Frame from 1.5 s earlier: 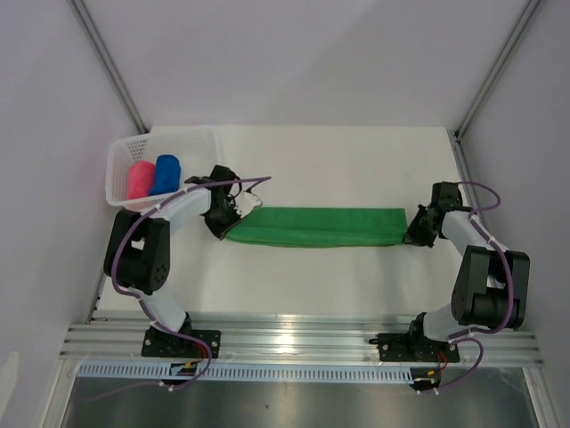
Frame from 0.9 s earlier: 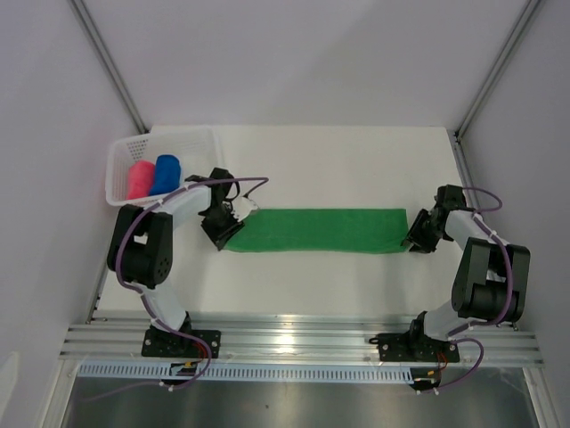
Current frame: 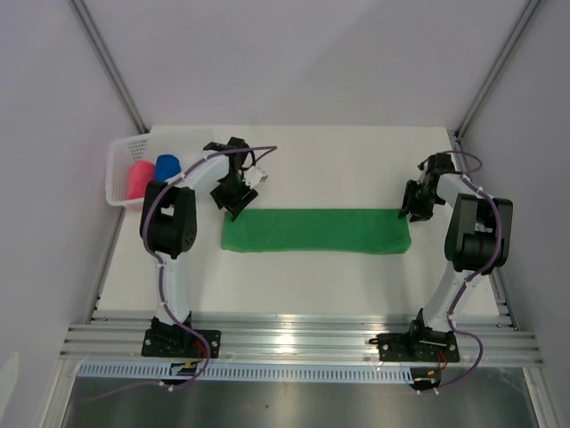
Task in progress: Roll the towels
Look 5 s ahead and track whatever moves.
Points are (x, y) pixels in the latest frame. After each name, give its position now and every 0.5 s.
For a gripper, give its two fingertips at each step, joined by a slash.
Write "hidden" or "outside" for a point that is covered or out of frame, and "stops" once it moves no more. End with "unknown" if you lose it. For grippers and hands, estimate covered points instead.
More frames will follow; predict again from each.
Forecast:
green towel: (316, 230) (316, 229) (316, 229) (316, 229) (315, 234) (317, 229) (319, 223) (320, 221) (321, 220) (321, 220) (338, 223)
robot's left gripper: (223, 210)/(234, 220) (226, 217)/(226, 217) (236, 213)/(236, 213) (242, 188)/(242, 188) (243, 181)/(243, 181) (240, 190)/(240, 190) (239, 190)/(239, 190) (235, 189)/(239, 194) (233, 189)/(237, 195) stops
robot's right gripper: (400, 217)/(410, 220) (401, 221)/(401, 221) (397, 236)/(397, 236) (396, 254)/(396, 254) (401, 262)/(401, 262) (405, 243)/(405, 243) (408, 229)/(408, 229) (409, 216)/(416, 219) (410, 225)/(419, 228) (407, 238)/(411, 240) (416, 239)/(416, 239)

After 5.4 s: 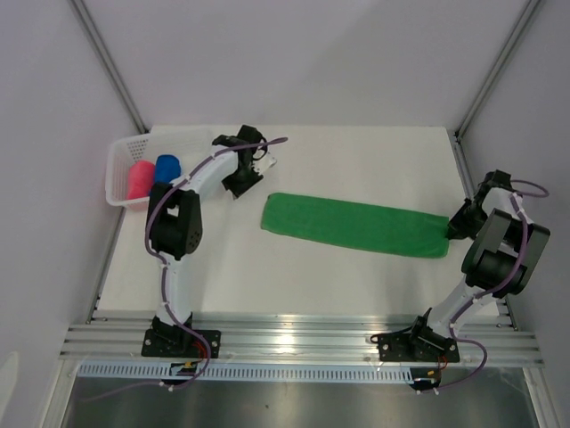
green towel: (355, 226) (346, 224) (331, 223) (319, 221) (315, 222) (311, 221) (312, 218) (332, 226) (338, 228) stops
robot's left gripper: (229, 191)/(236, 198) (232, 200)/(238, 206) (247, 220)/(253, 224) (256, 231)/(261, 234) (260, 232)/(261, 233) (260, 232)/(261, 233) (250, 222)/(256, 225) (247, 210)/(255, 216) (243, 216)/(252, 222) (248, 214)/(250, 229) (250, 220)/(250, 225)
robot's right gripper: (448, 237)/(448, 237) (417, 218)/(417, 218) (339, 212)/(339, 212) (301, 213)/(301, 213) (291, 209)/(291, 209) (286, 199)/(286, 199) (362, 203)/(362, 203) (415, 234)/(415, 234) (430, 241)/(438, 247) (416, 258)/(424, 265) (415, 266)/(418, 269)

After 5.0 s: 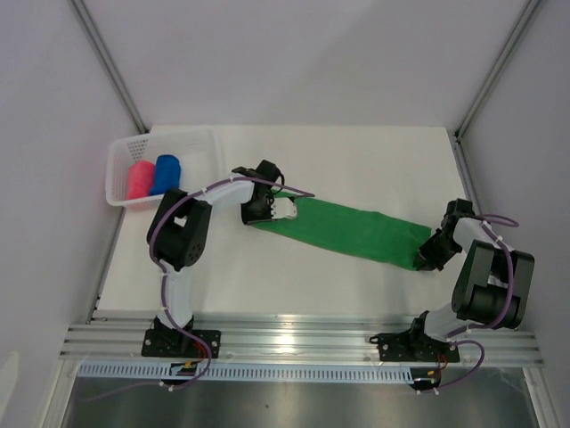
green towel: (339, 229) (339, 229) (338, 227) (338, 227) (338, 228) (338, 227) (338, 225) (339, 212) (337, 220) stops
robot's left gripper: (250, 221)/(250, 224) (249, 224)/(249, 224) (251, 212)/(251, 213) (251, 212)/(250, 225) (247, 223)/(246, 227) (246, 226)/(246, 226) (249, 197)/(249, 197) (255, 153)/(255, 153) (248, 195)/(248, 195) (245, 208)/(245, 208) (243, 213)/(243, 213)
robot's right gripper: (415, 266)/(417, 268) (419, 263)/(419, 263) (423, 252)/(423, 252) (423, 251)/(423, 251) (422, 251)/(422, 251) (422, 251)/(422, 251) (430, 235)/(430, 235) (439, 203)/(439, 203) (427, 238)/(427, 238) (423, 253)/(423, 253) (423, 254)/(423, 254)

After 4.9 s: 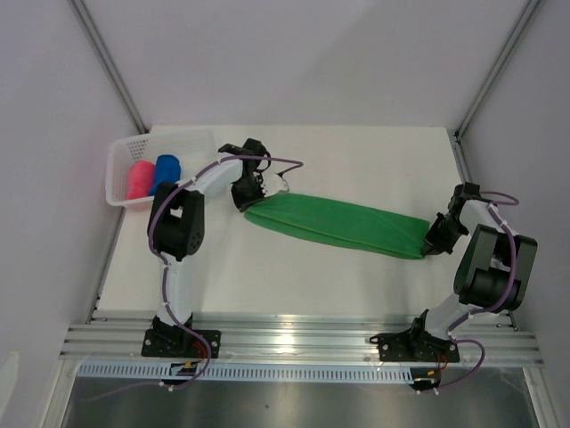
green towel: (337, 225) (337, 225) (337, 226) (337, 226) (339, 226) (342, 226) (344, 226) (347, 227) (350, 228) stops
pink rolled towel: (140, 180) (140, 180) (140, 180) (140, 180) (140, 180) (140, 180) (141, 176) (142, 170) stops
blue rolled towel: (166, 176) (166, 176) (166, 176) (166, 176) (166, 176) (166, 176) (166, 172) (167, 167) stops
robot's left gripper: (243, 211)/(243, 211) (241, 214)/(242, 219) (242, 198)/(245, 206) (240, 210)/(246, 219) (242, 218)/(249, 226) (226, 204)/(232, 209) (151, 227)/(161, 229) (135, 211)/(145, 213) (151, 220)/(160, 222) (220, 201)/(228, 208) (260, 199)/(269, 207)
robot's right gripper: (423, 254)/(423, 254) (421, 254)/(427, 258) (432, 238)/(438, 243) (419, 257)/(425, 262) (423, 259)/(423, 259) (428, 259)/(428, 259) (432, 259)/(432, 259) (434, 259)/(434, 259) (440, 259)/(440, 259) (441, 258)/(445, 261) (442, 259)/(450, 265)

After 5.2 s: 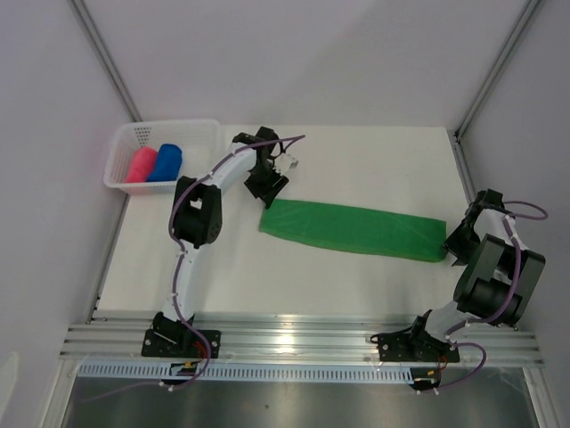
green towel: (353, 229) (353, 229) (353, 229) (353, 229) (353, 229) (353, 229) (352, 229) (338, 228) (323, 227) (313, 225) (310, 225)
robot's left gripper: (259, 199)/(269, 208) (268, 203)/(273, 210) (266, 212)/(266, 212) (250, 211)/(250, 211) (249, 211)/(249, 211) (247, 214)/(247, 214) (247, 213)/(247, 213) (248, 221)/(250, 223) (252, 226)/(256, 228) (256, 228)/(260, 230) (260, 230)/(260, 230)
robot's right gripper: (445, 257)/(453, 264) (448, 255)/(456, 262) (445, 258)/(453, 265) (442, 251)/(449, 258) (444, 239)/(452, 247) (442, 247)/(445, 250) (443, 247)/(443, 247) (395, 229)/(395, 229) (333, 215)/(333, 215) (296, 214)/(296, 214) (279, 213)/(279, 213)

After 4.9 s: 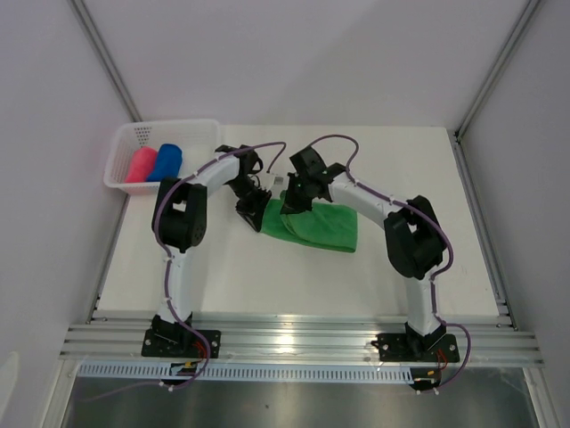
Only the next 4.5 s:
robot's left gripper: (259, 230)/(259, 231) (260, 231)/(260, 231) (259, 230)/(260, 231) (258, 229)/(258, 229) (252, 221)/(256, 223) (240, 212)/(247, 214) (258, 220)/(266, 223) (256, 228)/(263, 231) (260, 233)/(260, 233) (260, 233)/(260, 233)
robot's right gripper: (282, 213)/(282, 213) (273, 215)/(273, 215) (270, 214)/(270, 214) (265, 212)/(265, 212) (262, 213)/(266, 215) (263, 208)/(269, 210) (348, 200)/(354, 201) (350, 210)/(355, 212) (346, 206)/(351, 208) (342, 207)/(345, 208)

